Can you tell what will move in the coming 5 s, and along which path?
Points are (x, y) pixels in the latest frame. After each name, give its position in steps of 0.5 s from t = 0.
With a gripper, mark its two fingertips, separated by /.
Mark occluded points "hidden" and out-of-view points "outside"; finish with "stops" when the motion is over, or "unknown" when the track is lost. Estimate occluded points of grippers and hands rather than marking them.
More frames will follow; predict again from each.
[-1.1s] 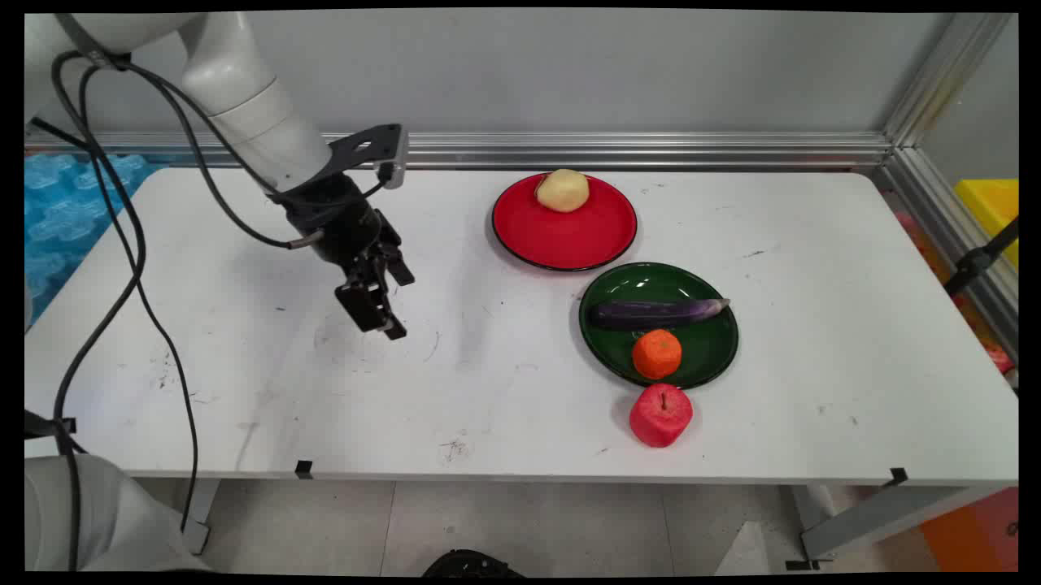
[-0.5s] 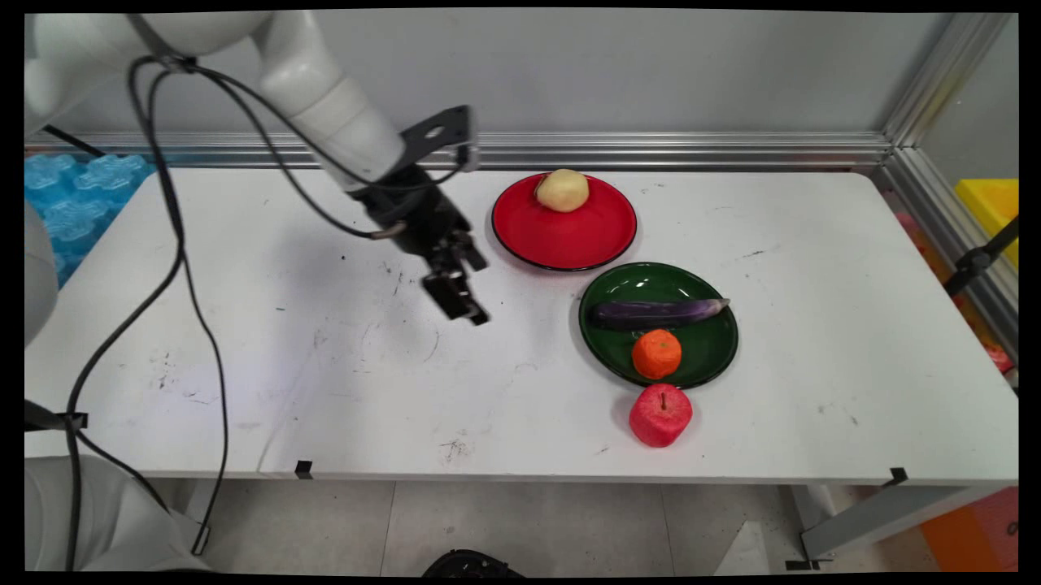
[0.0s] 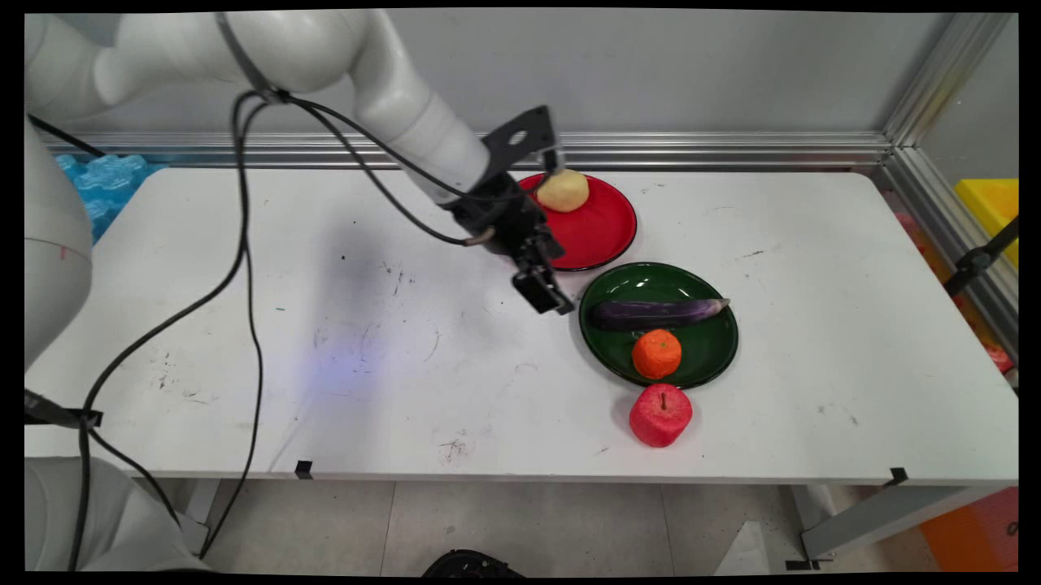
purple eggplant: (656, 314) (656, 314) (656, 314) (656, 313) (660, 310) (653, 301) (616, 288) (564, 282) (498, 285) (470, 289) (466, 293)
black robot gripper: (568, 309)/(560, 255) (587, 317)/(581, 267) (607, 326)/(602, 280) (624, 330)/(621, 292) (635, 324)/(630, 299) (626, 315)/(622, 291) (587, 300)/(585, 277) (534, 292)/(535, 270) (471, 293)/(474, 270) (444, 295)/(448, 272) (441, 300)/(446, 277)

